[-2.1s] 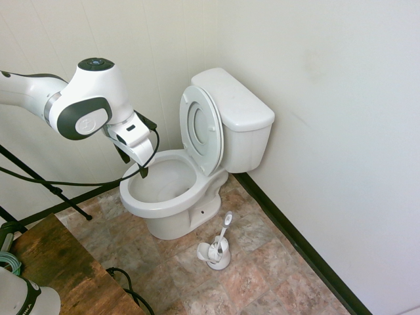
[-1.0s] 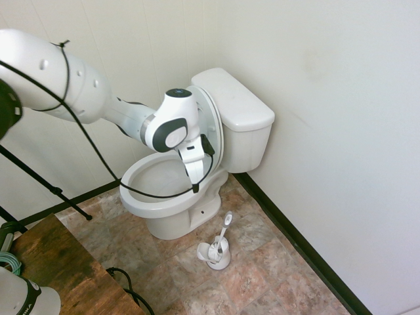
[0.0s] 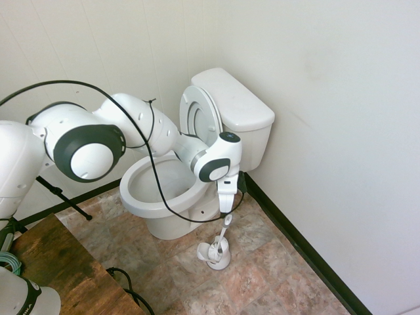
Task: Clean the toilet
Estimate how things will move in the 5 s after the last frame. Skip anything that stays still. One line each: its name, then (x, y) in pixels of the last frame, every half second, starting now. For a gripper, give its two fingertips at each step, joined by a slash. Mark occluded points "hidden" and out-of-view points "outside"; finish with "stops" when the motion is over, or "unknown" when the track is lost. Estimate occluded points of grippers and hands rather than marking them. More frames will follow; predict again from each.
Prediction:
white toilet brush: (220, 238) (220, 238) (220, 238) (220, 238) (220, 238) (220, 241) (219, 243) (216, 244) (215, 235) (210, 212) (182, 171)
robot gripper: (223, 218)/(220, 199) (225, 223)/(223, 205) (227, 226)/(226, 209) (228, 226)/(228, 211) (229, 225)/(229, 216) (227, 228)/(227, 223) (224, 233)/(224, 229) (217, 237)/(217, 233) (212, 225)/(212, 221) (202, 197)/(202, 193) (167, 151)/(167, 147)

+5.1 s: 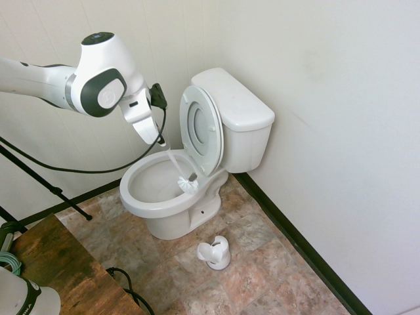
white toilet brush: (178, 165) (163, 158) (161, 156) (166, 158) (171, 162) (170, 166) (162, 171) (157, 182) (165, 187) (166, 178) (166, 168)
robot gripper: (163, 145)/(162, 140) (148, 141)/(149, 137) (148, 142)/(148, 138) (155, 143)/(156, 139) (161, 147)/(161, 143) (159, 152)/(159, 148) (146, 156)/(147, 152) (141, 172)/(141, 168) (152, 179)/(153, 175) (154, 168)/(155, 164) (154, 155)/(155, 151)

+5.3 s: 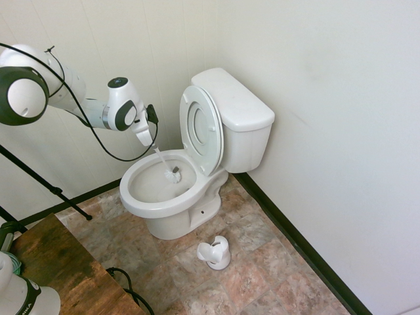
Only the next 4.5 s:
white toilet brush: (165, 162) (153, 153) (159, 146) (187, 171) (197, 196) (202, 210) (199, 220) (204, 228) (211, 234) (216, 238)
robot gripper: (154, 148)/(156, 144) (140, 139)/(143, 135) (142, 130)/(146, 127) (171, 155)/(176, 151) (185, 180)/(189, 177) (191, 194)/(196, 192) (190, 205)/(195, 202) (197, 212)/(202, 210) (205, 219)/(210, 217) (213, 220)/(218, 219)

